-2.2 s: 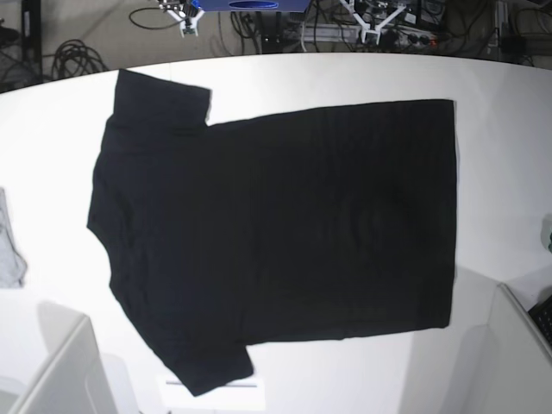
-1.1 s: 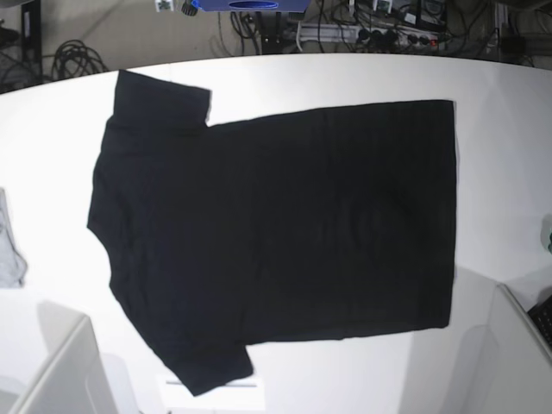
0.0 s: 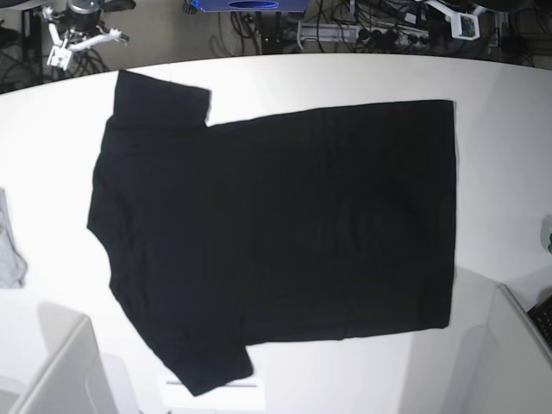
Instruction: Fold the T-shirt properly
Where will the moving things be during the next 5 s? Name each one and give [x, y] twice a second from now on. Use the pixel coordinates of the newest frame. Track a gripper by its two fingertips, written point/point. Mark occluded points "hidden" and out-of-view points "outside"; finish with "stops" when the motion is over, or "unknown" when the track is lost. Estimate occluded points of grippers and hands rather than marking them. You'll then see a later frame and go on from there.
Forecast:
black T-shirt: [270, 228] [270, 228] [270, 228] [270, 228] [270, 228] [270, 228] [270, 228] [270, 223] [273, 210] [278, 204] [279, 209]
robot's left gripper: [433, 53]/[433, 53] [469, 90]/[468, 90] [497, 106]/[480, 108] [485, 96]/[470, 99] [481, 104]/[465, 108] [463, 111]/[444, 120] [448, 120]/[430, 130] [436, 122]/[435, 122] [458, 108]/[457, 108] [455, 121]/[454, 121] [456, 138]/[455, 138]
robot's right gripper: [69, 63]/[69, 63] [74, 127]/[52, 112] [101, 144]/[87, 129] [118, 134]/[104, 120] [115, 122]/[114, 121] [116, 125]/[116, 124] [116, 125]/[116, 124] [115, 124]/[114, 124] [112, 103]/[112, 102] [111, 132]/[111, 132] [114, 164]/[113, 164]

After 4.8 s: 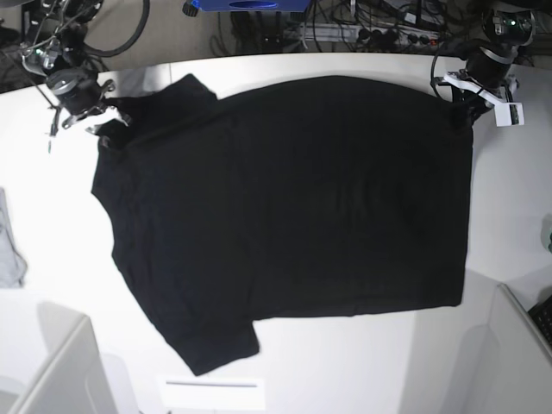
black T-shirt: [279, 205] [279, 216] [279, 232] [282, 233] [283, 237] [283, 239] stops
robot's left gripper: [455, 130]/[454, 130] [460, 149]/[459, 149] [465, 164]/[464, 164] [464, 165]/[464, 165] [467, 169]/[466, 169] [465, 178]/[464, 178] [465, 190]/[464, 190] [468, 201]/[467, 202] [479, 197]/[462, 210] [512, 172]/[493, 185] [486, 134]/[467, 144]
robot's right gripper: [115, 153]/[114, 152] [111, 170]/[111, 170] [113, 192]/[113, 191] [130, 216]/[129, 215] [133, 226]/[133, 226] [129, 236]/[129, 236] [129, 239]/[128, 239] [129, 239]/[129, 239] [134, 245]/[120, 234] [90, 201]/[78, 186] [107, 172]/[95, 150]

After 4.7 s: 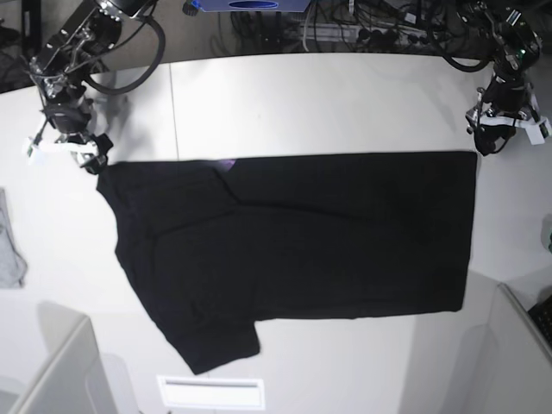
black T-shirt: [281, 242] [281, 242] [281, 242] [281, 242] [281, 242] [284, 240] [283, 217] [281, 187] [281, 169] [281, 161] [281, 161]
robot's left gripper: [502, 143]/[483, 157] [481, 129]/[463, 140] [477, 149]/[462, 162] [472, 165]/[458, 179] [460, 175]/[459, 176] [463, 174]/[462, 176] [473, 148]/[472, 149] [465, 118]/[463, 119] [465, 96]/[463, 96] [466, 89]/[461, 90] [531, 77]/[512, 88]
robot's right gripper: [91, 175]/[77, 154] [106, 181]/[95, 159] [108, 185]/[97, 163] [108, 185]/[98, 163] [109, 186]/[97, 164] [108, 180]/[106, 175] [105, 163]/[105, 162] [91, 123]/[90, 122] [87, 110]/[86, 109] [87, 104]/[86, 103] [64, 107]/[51, 87]

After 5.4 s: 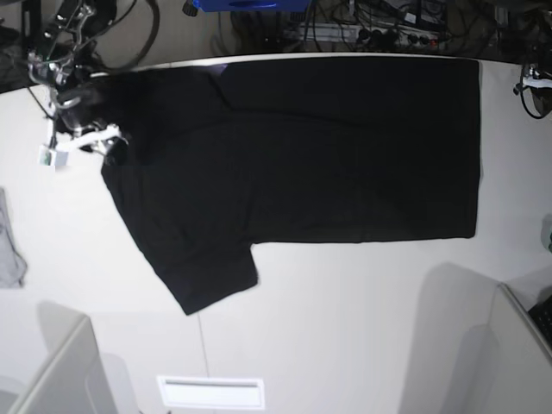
robot's left gripper: [549, 111]/[542, 115] [530, 130]/[530, 130] [534, 131]/[534, 131] [533, 129]/[533, 129] [544, 145]/[543, 146] [533, 193]/[507, 201] [500, 221]/[473, 229] [484, 240]/[459, 250] [479, 237]/[454, 246] [463, 240]/[461, 240] [471, 248]/[469, 248]
robot's right gripper: [112, 169]/[90, 156] [131, 266]/[110, 253] [162, 293]/[138, 282] [175, 286]/[149, 280] [162, 278]/[162, 278] [171, 279]/[171, 279] [171, 279]/[171, 279] [171, 279]/[171, 279] [171, 279]/[171, 279] [169, 279]/[169, 279] [163, 297]/[163, 297]

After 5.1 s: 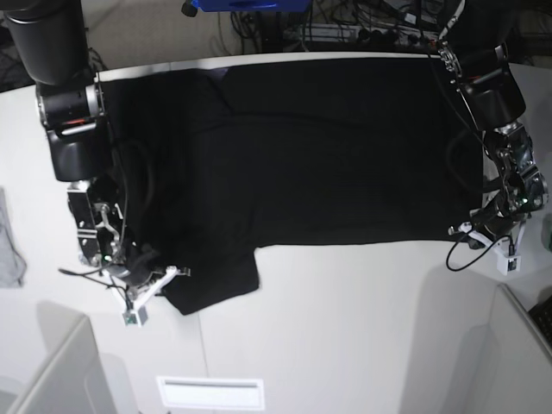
black T-shirt: [281, 164] [280, 163] [280, 160] [280, 151] [279, 140] [274, 132] [269, 124] [267, 120] stops
robot's left gripper: [471, 249]/[469, 249] [465, 241]/[464, 241] [466, 237]/[464, 237] [464, 215]/[463, 215] [452, 197]/[450, 197] [435, 173]/[433, 173] [457, 146]/[455, 146] [475, 144]/[473, 144] [476, 131]/[475, 130] stops
robot's right gripper: [165, 298]/[164, 298] [163, 278]/[162, 278] [146, 281]/[146, 281] [121, 256]/[121, 256] [117, 235]/[117, 235] [104, 218]/[104, 217] [87, 201]/[87, 201] [85, 193]/[85, 193] [83, 174]/[83, 174] [77, 155]/[77, 155] [88, 130]/[88, 129]

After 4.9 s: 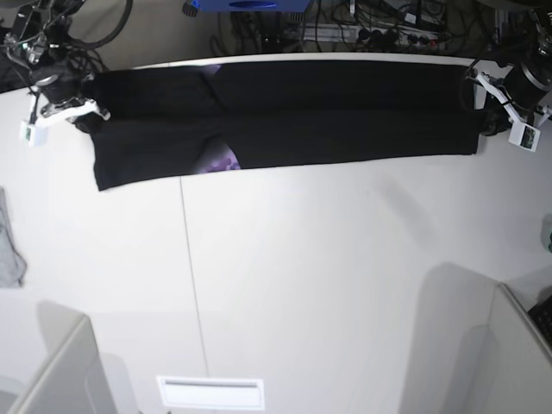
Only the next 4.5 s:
black T-shirt: [270, 117] [271, 116] [274, 112] [273, 112] [273, 112] [273, 112] [272, 113] [271, 115] [272, 126] [268, 166]
robot's left gripper: [479, 133]/[478, 133] [477, 131]/[476, 131] [468, 121]/[466, 120] [467, 121]/[465, 120] [510, 128]/[476, 120] [460, 127]/[460, 127] [448, 122]/[448, 122] [449, 130]/[449, 130] [432, 123]/[432, 123] [430, 174]/[430, 174]
robot's right gripper: [88, 136]/[87, 135] [89, 124]/[89, 124] [90, 115]/[90, 114] [90, 116]/[90, 116] [86, 124]/[70, 112] [95, 165]/[95, 165] [99, 177]/[99, 176] [99, 176]/[99, 176] [121, 139]/[121, 139] [111, 178]/[111, 178]

